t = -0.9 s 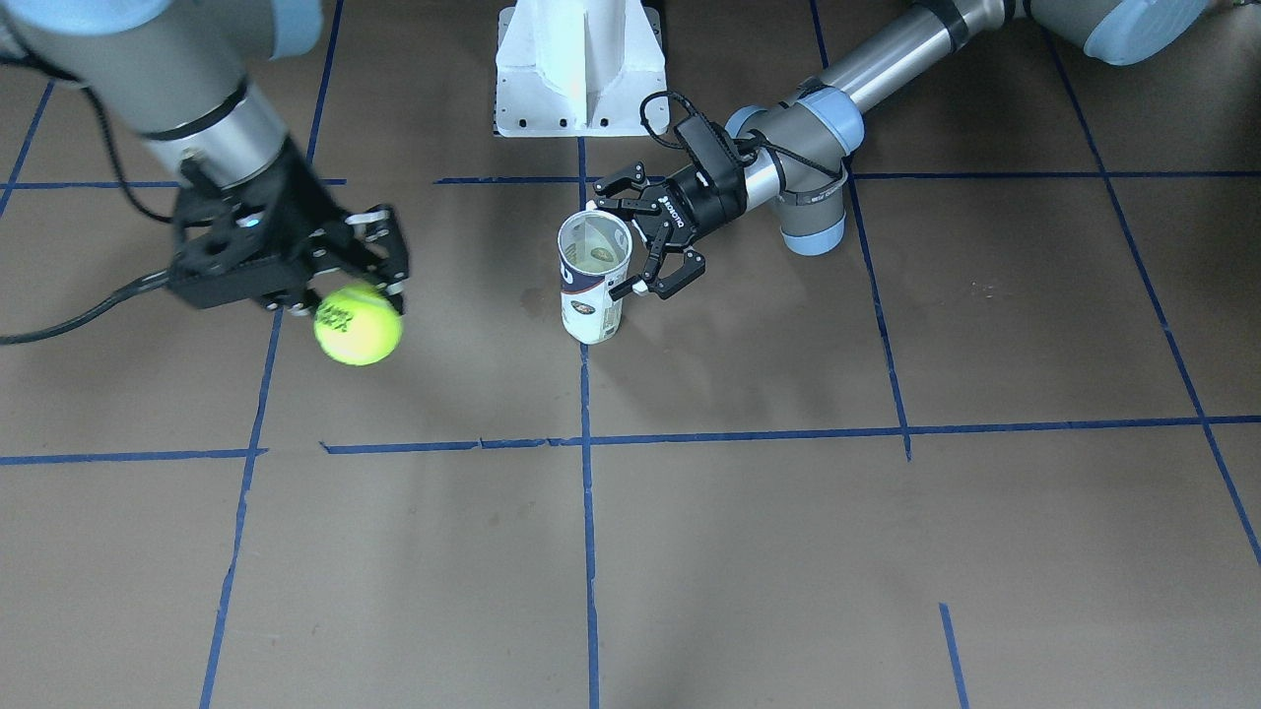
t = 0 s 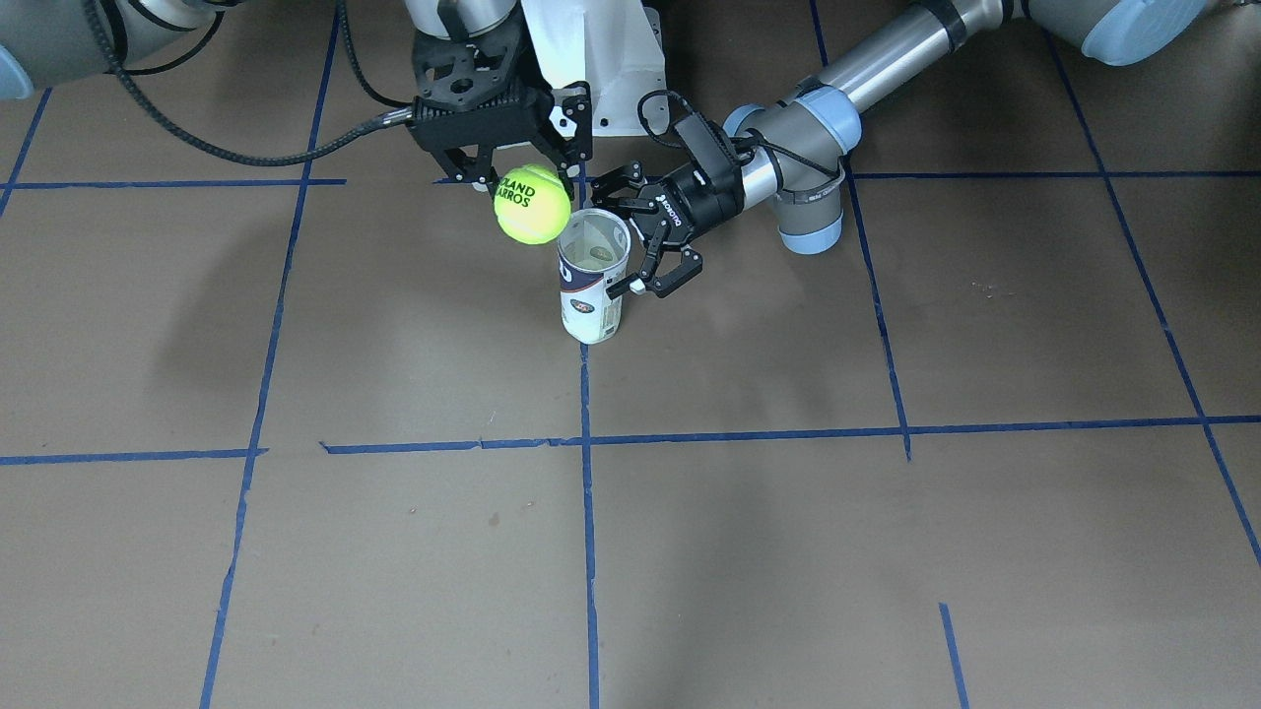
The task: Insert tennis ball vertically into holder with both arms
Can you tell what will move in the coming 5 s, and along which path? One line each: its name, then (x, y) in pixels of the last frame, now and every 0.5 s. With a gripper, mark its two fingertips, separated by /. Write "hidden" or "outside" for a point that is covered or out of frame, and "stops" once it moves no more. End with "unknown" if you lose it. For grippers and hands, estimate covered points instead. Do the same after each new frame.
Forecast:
yellow tennis ball: (532, 205) (557, 200) (582, 195) (586, 230) (588, 267) (589, 284) stops
robot's left gripper: (605, 294)/(567, 232) (605, 294)/(567, 232) (605, 294)/(567, 232) (605, 294)/(567, 232) (604, 293)/(567, 231) (602, 289)/(565, 228) (603, 288)/(566, 226) (605, 284)/(568, 221) (606, 266)/(568, 202) (598, 243)/(558, 176) (595, 242)/(547, 175)
robot's right gripper: (568, 188)/(508, 198) (589, 172)/(530, 181) (616, 183)/(557, 190) (620, 188)/(559, 195) (634, 177)/(545, 188) (603, 176)/(513, 189) (501, 217)/(405, 234) (407, 247)/(304, 269) (342, 265)/(235, 291) (282, 282)/(171, 309) (139, 297)/(18, 330)

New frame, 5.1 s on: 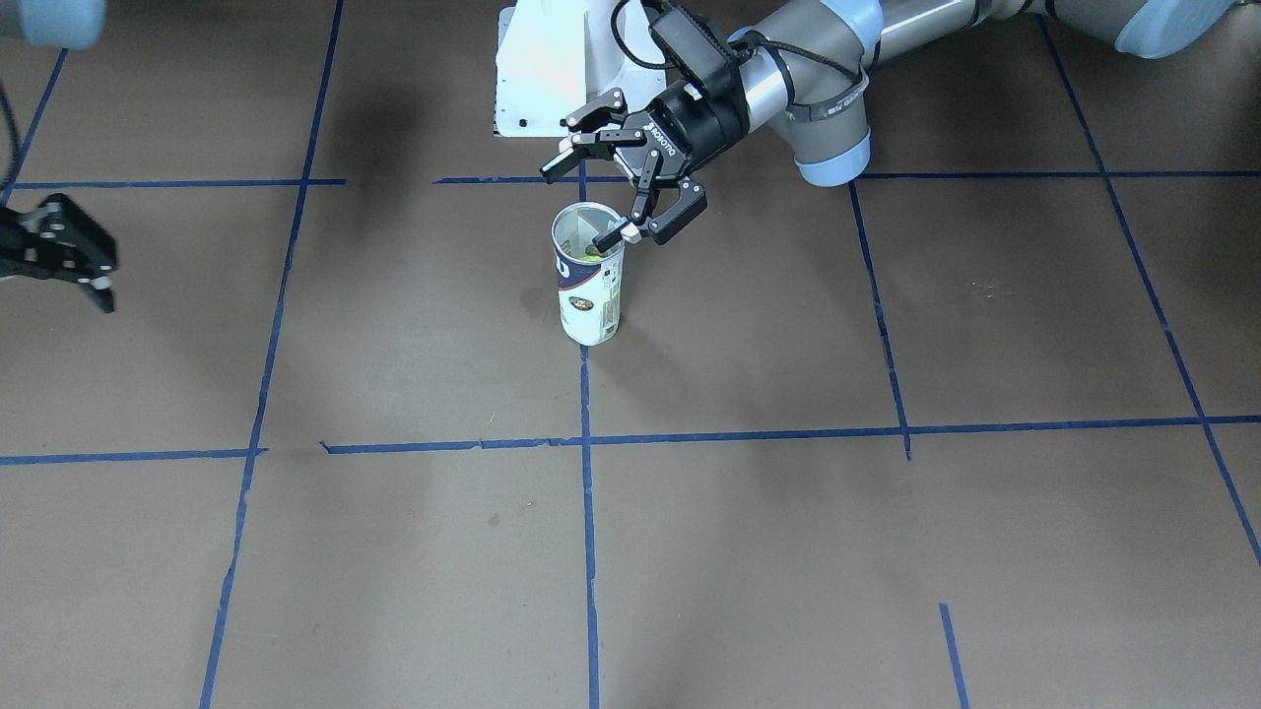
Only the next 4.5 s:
robot's left gripper: (598, 246)/(548, 181) (651, 309)/(596, 244) (789, 389)/(725, 323) (992, 446)/(912, 378) outside/(1189, 373) outside outside outside outside outside
robot's right gripper: (91, 298)/outside outside outside outside outside outside outside outside stops

